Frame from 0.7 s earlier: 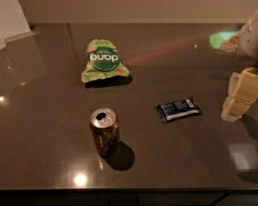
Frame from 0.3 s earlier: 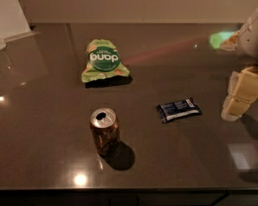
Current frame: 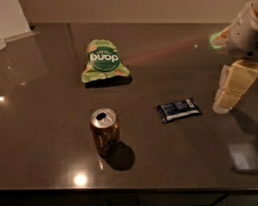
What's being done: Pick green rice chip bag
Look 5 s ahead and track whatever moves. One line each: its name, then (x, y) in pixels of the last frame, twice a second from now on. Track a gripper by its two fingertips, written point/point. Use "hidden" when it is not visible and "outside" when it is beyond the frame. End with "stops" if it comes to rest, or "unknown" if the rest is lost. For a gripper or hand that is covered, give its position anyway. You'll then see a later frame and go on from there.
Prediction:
robot gripper: (219, 110)/(212, 43) (200, 92)/(202, 34) (180, 78)/(192, 28) (159, 68)/(181, 25) (139, 65)/(169, 29) (123, 63)/(157, 34) (110, 63)/(146, 39) (100, 62)/(139, 43) (91, 62)/(132, 46) (86, 62)/(127, 49) (85, 64)/(126, 50)

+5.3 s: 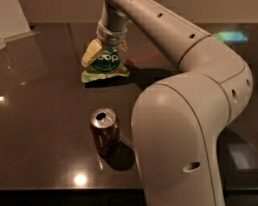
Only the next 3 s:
green rice chip bag: (104, 62) (105, 62) (109, 60) (112, 57) (115, 51) (115, 43) (117, 40)
robot gripper: (84, 65)/(126, 51) (91, 66)/(122, 55) (99, 62)/(122, 53) (106, 58)/(123, 49) (110, 52)/(125, 43) (111, 45)/(126, 35) (113, 41)/(128, 31)

